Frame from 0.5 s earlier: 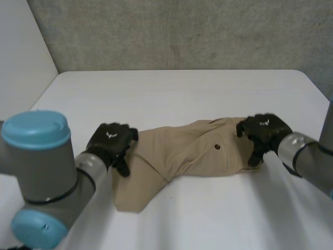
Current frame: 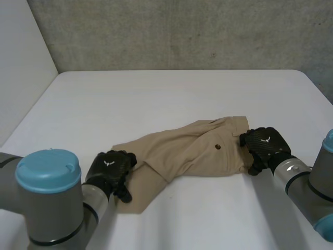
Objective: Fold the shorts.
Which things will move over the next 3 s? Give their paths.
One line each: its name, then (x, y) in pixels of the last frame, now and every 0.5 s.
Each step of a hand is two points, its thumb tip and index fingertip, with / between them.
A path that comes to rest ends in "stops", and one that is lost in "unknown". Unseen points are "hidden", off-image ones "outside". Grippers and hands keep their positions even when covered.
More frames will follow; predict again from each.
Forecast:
tan shorts: (182, 157) (186, 155) (189, 153) (202, 157) (198, 163) (189, 170) (184, 174)
left black-gloved robot hand: (128, 200)/(134, 163) (129, 188)/(138, 143) (129, 176)/(143, 124) (114, 160)/(125, 107) (127, 171)/(135, 120) (146, 188)/(151, 141) (158, 198)/(161, 154)
right black-gloved robot hand: (252, 173)/(242, 144) (262, 167)/(254, 145) (273, 160)/(266, 145) (224, 139)/(203, 114) (214, 151)/(193, 121) (213, 171)/(195, 137) (213, 183)/(197, 146)

